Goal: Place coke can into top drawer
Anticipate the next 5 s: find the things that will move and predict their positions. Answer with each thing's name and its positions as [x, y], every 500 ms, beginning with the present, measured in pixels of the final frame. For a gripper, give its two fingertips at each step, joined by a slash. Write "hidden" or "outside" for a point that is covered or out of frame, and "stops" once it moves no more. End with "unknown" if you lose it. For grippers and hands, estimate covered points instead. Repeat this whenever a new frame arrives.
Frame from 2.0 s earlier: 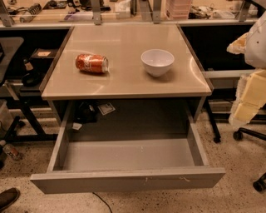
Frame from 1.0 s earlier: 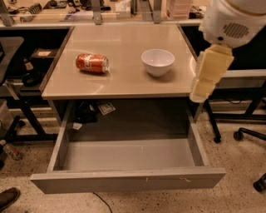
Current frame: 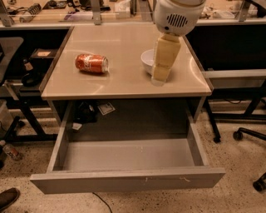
robot gripper with yellow fingers: [157, 84]/[162, 21] [138, 84]/[144, 24] [125, 82]/[131, 25] [115, 80]/[121, 26] [104, 77]/[111, 27] [92, 72]/[99, 24] [80, 67]/[88, 21] [78, 71]/[87, 28] [77, 74]/[87, 34] [77, 74]/[87, 35] [77, 74]/[88, 37]

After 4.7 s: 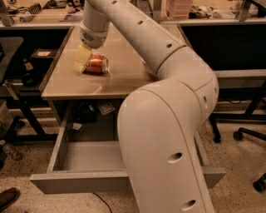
red coke can: [92, 64] [92, 64] [92, 64] [92, 64] [92, 64] [91, 64] [90, 65] [92, 66] [101, 69] [107, 77] [112, 84]
robot gripper with yellow fingers: [77, 74]/[88, 36] [77, 75]/[88, 38] [78, 76]/[89, 40] [78, 76]/[89, 41] [82, 76]/[90, 49] [84, 74]/[91, 57] [85, 74]/[91, 60] [87, 75]/[94, 62] [95, 78]/[103, 64] [99, 85]/[108, 72] [104, 93]/[113, 79]

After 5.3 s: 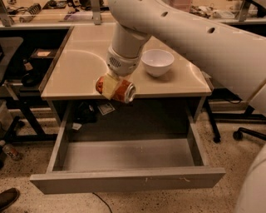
red coke can: [116, 89] [115, 99] [114, 109] [113, 113] [107, 121] [100, 131] [93, 142] [90, 146] [86, 150] [88, 151] [98, 146]
robot gripper with yellow fingers: [107, 98]/[116, 84] [106, 108]/[116, 93] [105, 118]/[115, 103] [103, 122]/[113, 107] [98, 130]/[108, 115] [90, 140]/[101, 126] [83, 150]/[94, 137] [79, 154]/[91, 141] [76, 158]/[87, 145] [78, 159]/[89, 146] [89, 154]/[101, 141]

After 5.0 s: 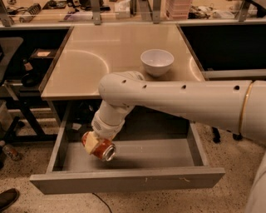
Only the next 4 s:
red coke can: [98, 146] [104, 146] [107, 148] [109, 150] [111, 151] [113, 152] [113, 152] [113, 152] [115, 151]
robot gripper with yellow fingers: [89, 154]/[101, 141] [95, 153]/[107, 141] [98, 154]/[110, 143] [100, 156]/[111, 145] [101, 157]/[113, 146] [103, 157]/[115, 147] [103, 157]/[115, 147] [103, 157]/[116, 146] [104, 158]/[120, 144]

